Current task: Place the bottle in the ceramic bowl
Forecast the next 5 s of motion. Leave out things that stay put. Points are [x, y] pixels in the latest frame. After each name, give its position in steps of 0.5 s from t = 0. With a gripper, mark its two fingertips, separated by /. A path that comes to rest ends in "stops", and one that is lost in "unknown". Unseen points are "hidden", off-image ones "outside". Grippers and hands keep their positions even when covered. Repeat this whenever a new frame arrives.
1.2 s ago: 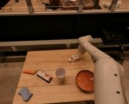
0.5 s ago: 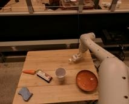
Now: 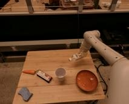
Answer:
small clear plastic bottle with white cap: [77, 57] [79, 60] [83, 64] [86, 68] [89, 72] [88, 71] [87, 71] [88, 72] [88, 72] [87, 71] [87, 70]
robot's right gripper: [81, 53]/[81, 52] [84, 56]/[83, 56] [89, 60]/[89, 60] [97, 66]/[96, 66] [96, 68]/[95, 67] [96, 70]/[95, 66] [96, 69]/[94, 66] [95, 69]/[93, 66] [95, 70]/[93, 66] [96, 71]/[92, 65] [95, 71]/[92, 65]

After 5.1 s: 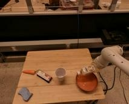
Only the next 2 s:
small clear plastic bottle with white cap: [87, 70] [87, 72] stops
robot's right gripper: [95, 71]/[92, 65] [93, 69]/[92, 67] [93, 70]/[92, 67] [96, 74]/[90, 63] [95, 73]/[90, 64]

